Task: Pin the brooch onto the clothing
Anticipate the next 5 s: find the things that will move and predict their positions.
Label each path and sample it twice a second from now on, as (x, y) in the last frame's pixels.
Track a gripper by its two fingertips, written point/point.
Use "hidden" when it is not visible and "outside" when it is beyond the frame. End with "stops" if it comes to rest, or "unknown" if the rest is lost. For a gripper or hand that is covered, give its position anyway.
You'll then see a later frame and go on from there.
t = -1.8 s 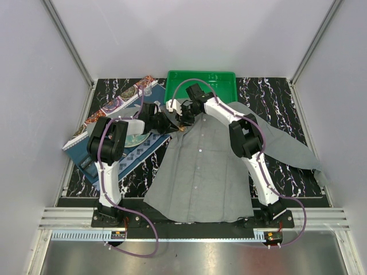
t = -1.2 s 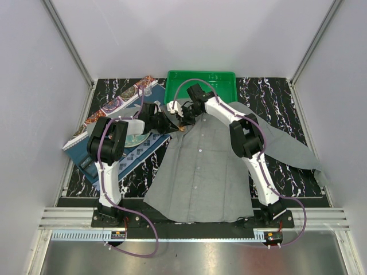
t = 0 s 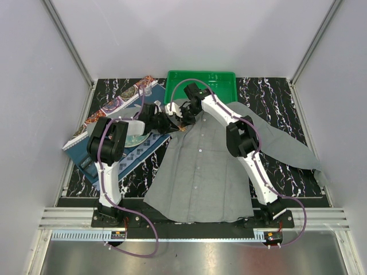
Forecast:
gold brooch: (182, 128) (182, 128) (182, 128) (183, 128) (184, 127) (187, 124) (187, 125) (184, 125) (187, 122) (187, 124) (185, 125)
robot's left gripper: (178, 129)/(178, 129) (175, 130)/(177, 127) (176, 130)/(179, 126) (178, 129)/(180, 125) (174, 130)/(179, 125) (177, 126)/(180, 122) (183, 125)/(185, 121) (180, 126)/(183, 121) (180, 126)/(183, 120) (183, 124)/(184, 120) (183, 120)/(183, 120)
robot's right gripper: (182, 127)/(182, 127) (182, 127)/(182, 127) (182, 127)/(182, 127) (183, 127)/(183, 127) (184, 126)/(184, 126) (188, 121)/(188, 121) (186, 124)/(186, 124) (186, 123)/(186, 123) (188, 119)/(188, 119) (185, 123)/(185, 123) (185, 123)/(185, 123)

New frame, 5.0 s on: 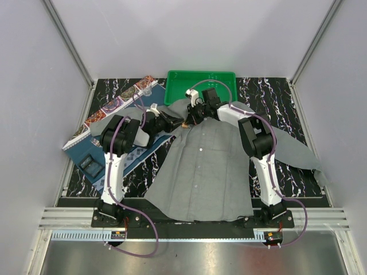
robot's right gripper: (185, 124)/(185, 124) (184, 113)/(187, 111) (188, 122)/(191, 122) (193, 124)/(195, 124) (193, 123)/(194, 123) (189, 124)/(191, 124) (189, 123)/(191, 123) (191, 126)/(194, 126) (195, 118)/(198, 119) (187, 118)/(191, 118) (188, 118)/(192, 118)

